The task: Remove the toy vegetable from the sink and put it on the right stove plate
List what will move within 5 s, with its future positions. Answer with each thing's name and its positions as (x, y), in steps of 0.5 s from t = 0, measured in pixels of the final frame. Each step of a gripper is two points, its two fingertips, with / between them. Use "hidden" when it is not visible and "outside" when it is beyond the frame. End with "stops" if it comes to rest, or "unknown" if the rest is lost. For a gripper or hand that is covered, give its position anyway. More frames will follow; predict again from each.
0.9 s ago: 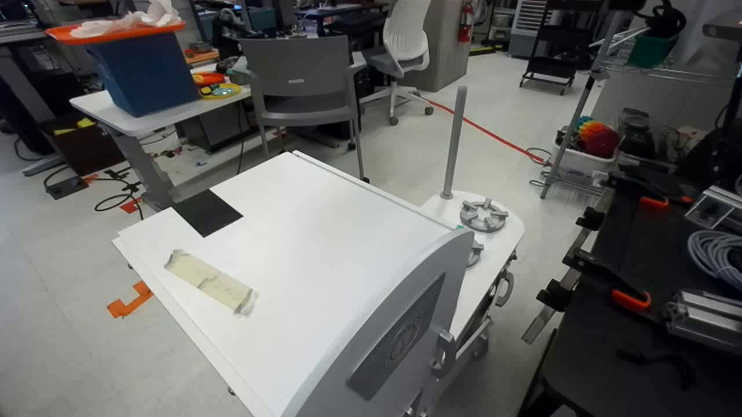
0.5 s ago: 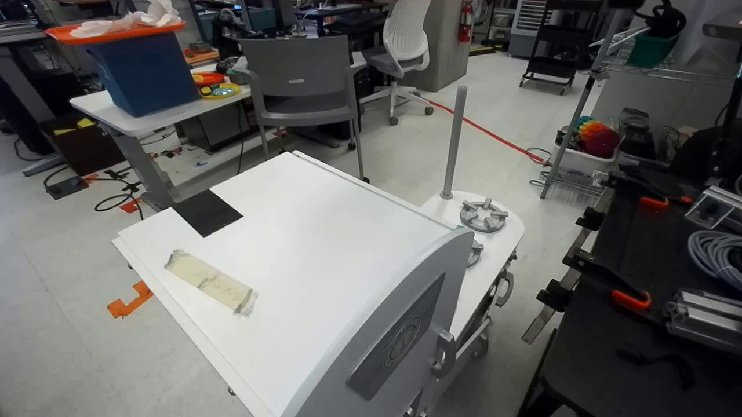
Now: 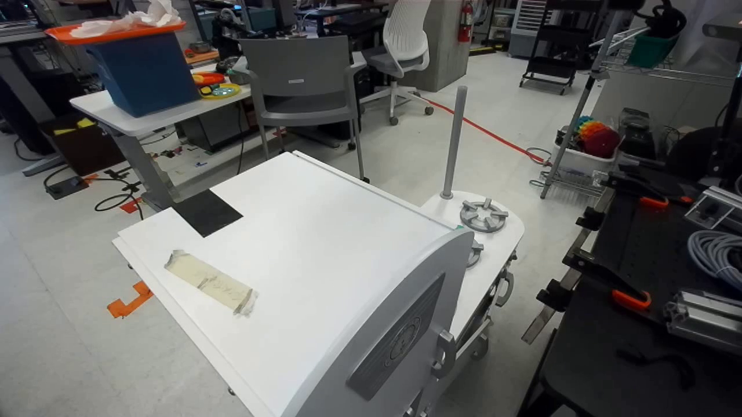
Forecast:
gripper: outside/(621, 8) (597, 66)/(571, 98) (535, 146)/(512, 168) (491, 201)/(474, 221) (467, 238)/(454, 260) (450, 259)/(439, 282) (447, 279)/(438, 304) (446, 283)/(440, 303) (440, 285)/(438, 290) (431, 300)/(431, 300) (418, 303)/(418, 304)

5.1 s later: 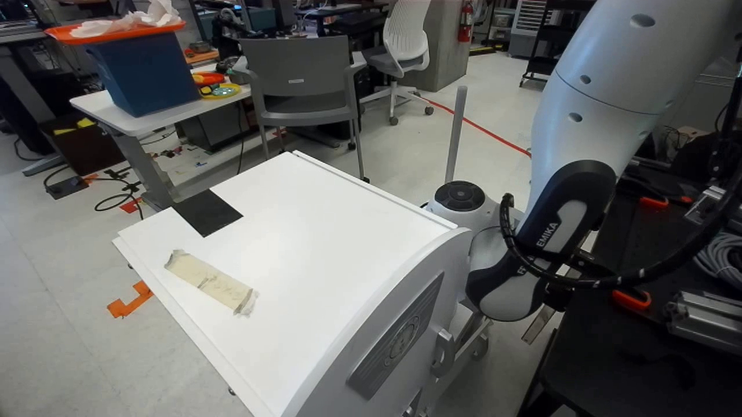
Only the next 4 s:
purple toy beet with green leaves: hidden hidden (458, 213) (464, 207) (472, 198) (479, 191) (476, 208) (479, 210) (485, 212)
gripper: (418, 303)/(418, 304) (426, 284)/(426, 285) (460, 242)/(459, 243) (486, 176)/(485, 176) (491, 160)/(490, 160) (485, 194)/(484, 194) (482, 211)/(482, 211) (500, 225)/(484, 225) (514, 226)/(479, 228)

